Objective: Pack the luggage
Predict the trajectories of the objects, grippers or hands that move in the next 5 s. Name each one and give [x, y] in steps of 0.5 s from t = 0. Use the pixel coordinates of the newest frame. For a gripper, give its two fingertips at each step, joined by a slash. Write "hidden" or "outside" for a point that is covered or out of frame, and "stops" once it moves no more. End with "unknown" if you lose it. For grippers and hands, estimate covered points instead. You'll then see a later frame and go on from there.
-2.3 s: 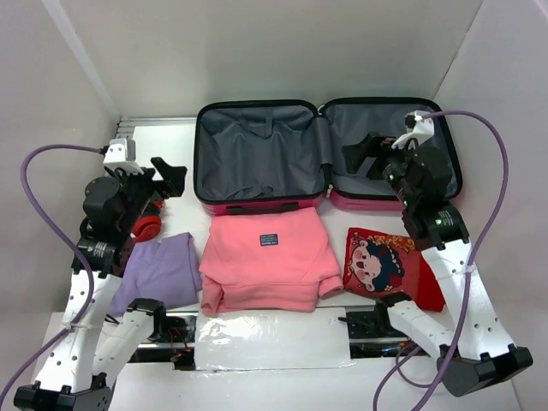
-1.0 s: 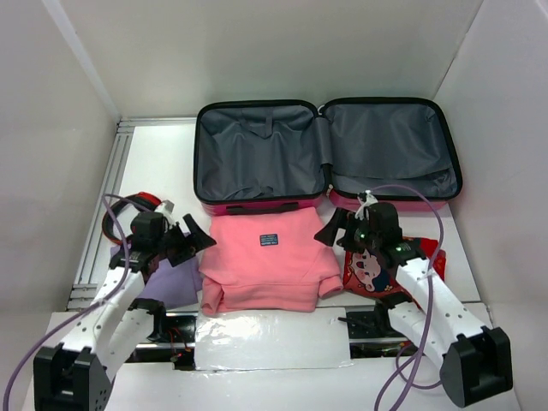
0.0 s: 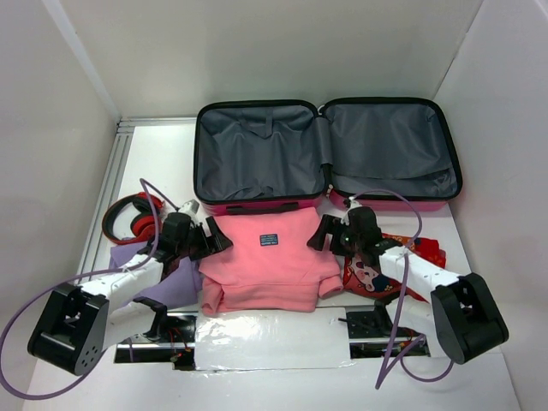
pink folded sweatshirt: [268, 261] [270, 261] [266, 244] [261, 226] [256, 140] [258, 146] stops
robot's left gripper: [212, 250]/[231, 244] [225, 250]/[230, 249] [224, 253]/[227, 252] [218, 217]/[222, 217] [213, 122]/[217, 121] [222, 133]/[225, 132] [220, 136]/[223, 134] [212, 127]/[233, 122] [186, 79]/[213, 77] [288, 205]/[310, 210] [326, 255]/[347, 261]
robot's right gripper: [308, 243]/[330, 248] [316, 249]/[317, 250] [313, 252]/[317, 252] [302, 209]/[306, 209] [294, 118]/[299, 118] [294, 131]/[297, 131] [299, 131]/[303, 132] [289, 125]/[309, 127] [328, 87]/[358, 90] [374, 177]/[401, 191] [375, 172]/[402, 187]

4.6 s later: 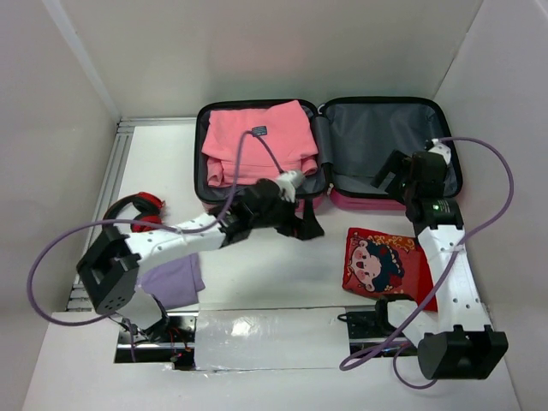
red cartoon-print garment: [394, 267] [394, 267] [393, 267] [368, 263] [305, 252] [293, 253] [295, 250] [290, 231] [276, 176] [259, 117] [261, 138]
robot's left gripper: [302, 224]/[323, 231] [328, 257]/[350, 263] [347, 251]/[368, 255] [335, 253]/[338, 254] [259, 250]/[262, 249] [251, 249]/[255, 249] [257, 245]/[260, 245] [252, 242]/[255, 242] [232, 153]/[236, 152] [219, 107]/[222, 106] [228, 137]/[230, 136]
robot's right gripper: [378, 176]/[405, 192] [374, 173]/[401, 187] [373, 173]/[400, 187] [365, 176]/[391, 190] [337, 216]/[360, 227] [320, 245]/[340, 254] [319, 241]/[326, 244] [315, 236]/[319, 237] [303, 146]/[307, 146] [287, 99]/[291, 100] [288, 132]/[291, 133]

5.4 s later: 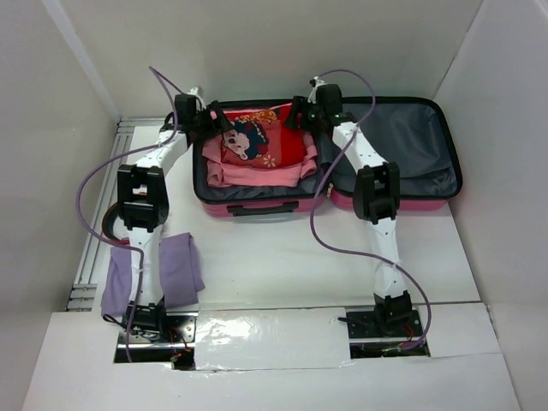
purple folded shirt: [153, 274] [153, 274] [153, 274] [157, 273] [169, 272] [210, 266] [259, 258] [272, 254] [269, 241] [267, 223] [261, 175]
robot's left gripper: [213, 134]/[232, 127] [162, 81]/[188, 72] [123, 206]/[149, 188] [114, 225]/[141, 206] [112, 227]/[141, 209] [134, 223]/[161, 209] [191, 238]/[213, 230] [219, 255]/[241, 249] [242, 244]/[244, 244] [241, 246]/[241, 246] [222, 171]/[222, 171]
robot's right gripper: [285, 124]/[303, 126] [300, 88]/[327, 87] [231, 231]/[254, 224] [193, 260]/[215, 255] [183, 256]/[194, 254] [246, 252]/[246, 252] [306, 247]/[307, 247] [310, 246]/[311, 246] [308, 245]/[309, 245] [305, 229]/[306, 229] [300, 160]/[300, 160]

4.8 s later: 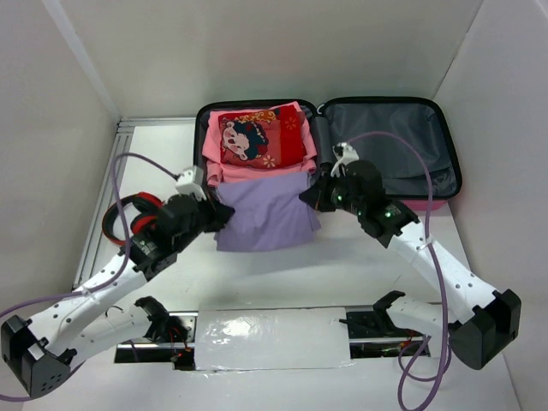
purple folded shirt: [265, 212] [255, 133] stops
red and black headphones: [134, 218] [134, 218] [134, 218] [134, 218] [134, 218] [134, 218] [134, 218] [134, 218] [135, 217] [133, 201] [144, 144]
robot's left gripper: [232, 208]/[232, 208] [219, 124]/[219, 124] [226, 132]/[226, 132] [209, 134]/[228, 127] [132, 121]/[155, 107] [120, 217]/[134, 193] [103, 227]/[114, 202] [104, 243]/[115, 223] [111, 247]/[117, 236] [117, 233]/[117, 233] [107, 135]/[107, 135]
robot's right gripper: [303, 194]/[303, 194] [298, 113]/[298, 113] [293, 132]/[294, 132] [292, 122]/[310, 123] [291, 107]/[316, 102] [276, 156]/[299, 151] [276, 161]/[299, 156] [276, 162]/[297, 157] [276, 162]/[297, 157] [279, 161]/[300, 157] [304, 147]/[326, 149]

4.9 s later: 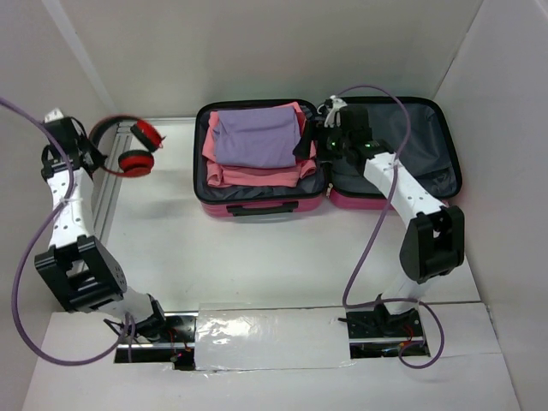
red and black headphones: [125, 146] [231, 134] [260, 157] [265, 169] [265, 170] [265, 170] [265, 170] [265, 171] [259, 169] [263, 168] [273, 169]
pink and teal suitcase: [326, 156] [326, 156] [326, 156] [326, 156] [326, 156] [326, 156] [326, 156] [327, 154] [318, 140] [322, 142] [334, 155]
robot's left gripper: [100, 159]/[100, 159] [200, 119]/[200, 119] [250, 143]/[250, 143] [240, 156]/[249, 160] [224, 123]/[249, 132] [154, 126]/[185, 125] [145, 153]/[173, 146] [160, 171]/[184, 164] [167, 174]/[188, 166] [172, 169]/[193, 162] [182, 172]/[203, 166]
robot's right gripper: [295, 151]/[317, 151] [344, 133]/[368, 140] [361, 153]/[386, 164] [379, 176]/[402, 193] [401, 190]/[420, 212] [407, 195]/[423, 219] [417, 197]/[424, 208] [422, 199]/[423, 200] [406, 148]/[413, 152] [268, 137]/[268, 137] [271, 129]/[273, 129]

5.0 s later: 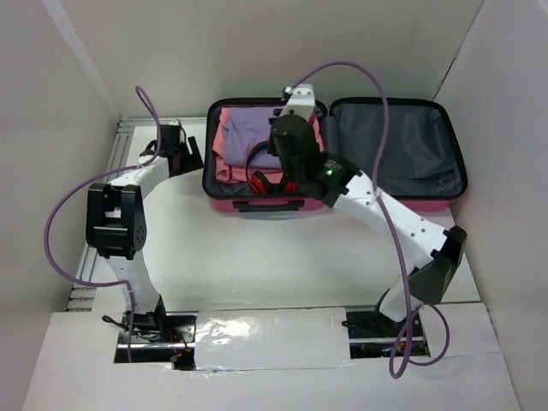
pink and teal suitcase: [334, 155] [334, 155] [334, 155] [334, 155] [323, 145] [282, 126] [277, 133] [276, 143] [276, 143] [274, 143] [267, 142]
robot's left gripper: [182, 173]/[203, 167] [181, 174]/[201, 168] [180, 175]/[201, 169] [180, 180]/[201, 175] [171, 178]/[191, 172] [173, 178]/[194, 173] [186, 182]/[207, 177] [180, 182]/[203, 176] [165, 163]/[184, 153] [182, 164]/[199, 153] [194, 152]/[212, 146]
robot's right gripper: [275, 128]/[281, 128] [385, 158]/[405, 181] [394, 190]/[407, 215] [401, 207]/[401, 208] [388, 172]/[392, 174] [296, 154]/[306, 154] [233, 179]/[242, 175] [290, 105]/[324, 108] [371, 128]/[394, 143] [338, 151]/[357, 160] [335, 168]/[354, 175]

